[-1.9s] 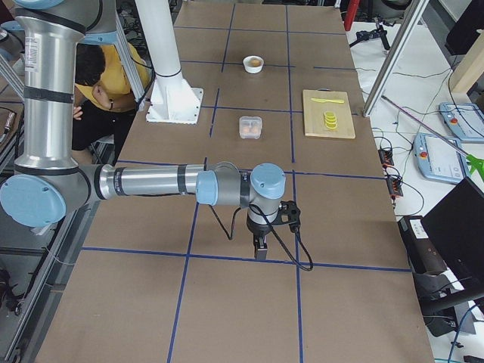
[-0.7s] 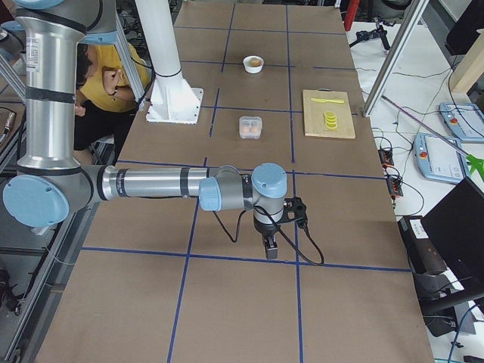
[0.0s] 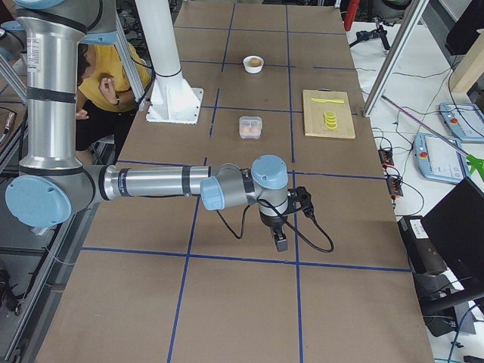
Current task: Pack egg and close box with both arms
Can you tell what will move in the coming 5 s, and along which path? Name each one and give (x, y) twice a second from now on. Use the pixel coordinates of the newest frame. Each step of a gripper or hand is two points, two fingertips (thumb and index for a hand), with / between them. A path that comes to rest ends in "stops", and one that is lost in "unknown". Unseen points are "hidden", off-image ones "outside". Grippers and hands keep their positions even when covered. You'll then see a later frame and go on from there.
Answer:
hand on the right: (112, 78)/(104, 79) (97, 91)/(91, 94) (93, 92)/(88, 96) (90, 92)/(85, 96) (89, 92)/(83, 96) (89, 93)/(84, 97) (90, 94)/(85, 98) (90, 93)/(84, 97) stops
robot's left gripper: outside outside/(286, 1) (288, 14)/(280, 19) (274, 38)/(270, 41) (264, 49)/(261, 54) (260, 55)/(257, 60) (258, 58)/(254, 63) (257, 60)/(254, 65) (257, 61)/(253, 66) (255, 63)/(252, 68) (257, 65)/(253, 70)

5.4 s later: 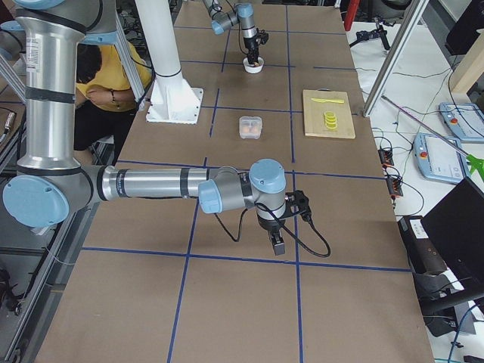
brown egg: (255, 63) (259, 59) (264, 56) (270, 54) (271, 62) (262, 80) (253, 98) (250, 107) (248, 116) (246, 123) (246, 123)
hand on the right: (91, 89)/(85, 94) (90, 90)/(85, 95) (90, 92)/(85, 96) (90, 92)/(84, 97) (89, 92)/(84, 97) (90, 92)/(84, 96) (90, 92)/(85, 96) (89, 93)/(84, 97) (89, 94)/(84, 99) (89, 95)/(84, 101) (90, 99)/(86, 104)
robot's left gripper: (257, 66)/(254, 71) (257, 66)/(255, 69) (262, 61)/(259, 64) (273, 53)/(268, 56) (280, 57)/(273, 59) (271, 74)/(263, 76) (258, 97)/(250, 99) (253, 112)/(244, 114) (252, 116)/(244, 118) (255, 113)/(240, 118) (259, 110)/(243, 115)

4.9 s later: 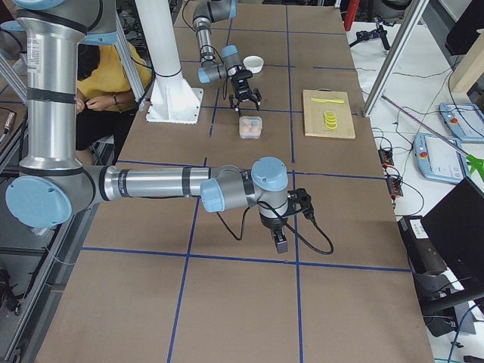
hand on the left: outside (85, 105)/(87, 113) (87, 105)/(91, 112) outside outside outside outside outside outside outside (64, 76)/(56, 81)
robot's left gripper: (258, 111)/(241, 116) (272, 97)/(255, 102) (294, 61)/(279, 68) (312, 18)/(299, 26) outside/(297, 3) outside outside stops
robot's right gripper: (272, 224)/(280, 249) (272, 224)/(280, 249) (272, 225)/(279, 250) (271, 227)/(279, 251) (270, 229)/(278, 253) (270, 229)/(278, 254) (271, 228)/(278, 253) (273, 212)/(277, 236) (266, 181)/(264, 194) (257, 156)/(257, 156) (257, 130)/(257, 130)

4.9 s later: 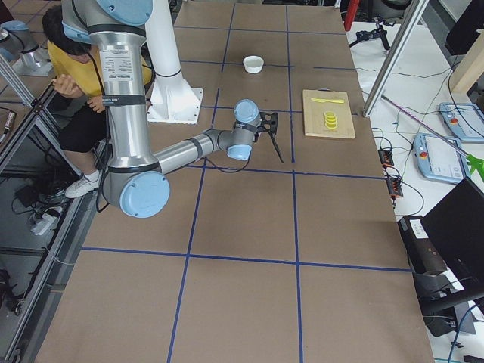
hand on the left: (64, 75)/(55, 80) (66, 81)/(59, 84) (64, 96)/(58, 101) (62, 108)/(57, 115) outside outside outside outside outside (83, 115)/(88, 123) (87, 100)/(86, 97)
hand on the right: (89, 101)/(88, 107) (88, 94)/(87, 101) (87, 110)/(89, 118) (87, 124)/(91, 133) outside outside outside outside (90, 125)/(92, 133) (95, 129)/(96, 138) (94, 129)/(96, 138)
robot's right gripper: (257, 132)/(257, 132) (258, 118)/(258, 118) (258, 118)/(258, 118) (263, 132)/(263, 132) (273, 173)/(273, 173) (275, 207)/(277, 220) (260, 231)/(261, 256) (247, 242)/(245, 268) (244, 241)/(241, 267) stops

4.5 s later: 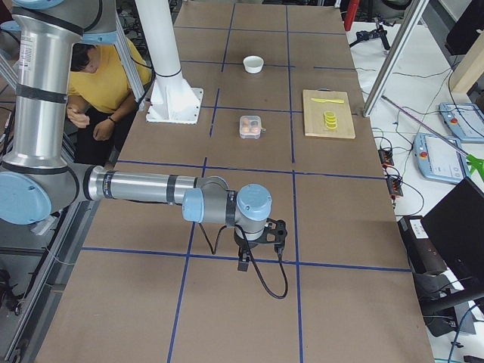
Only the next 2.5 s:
hand on the left: (83, 115)/(88, 123) (87, 99)/(86, 96) (88, 96)/(86, 92) (88, 100)/(89, 103) (88, 105)/(91, 114) (80, 96)/(79, 97)

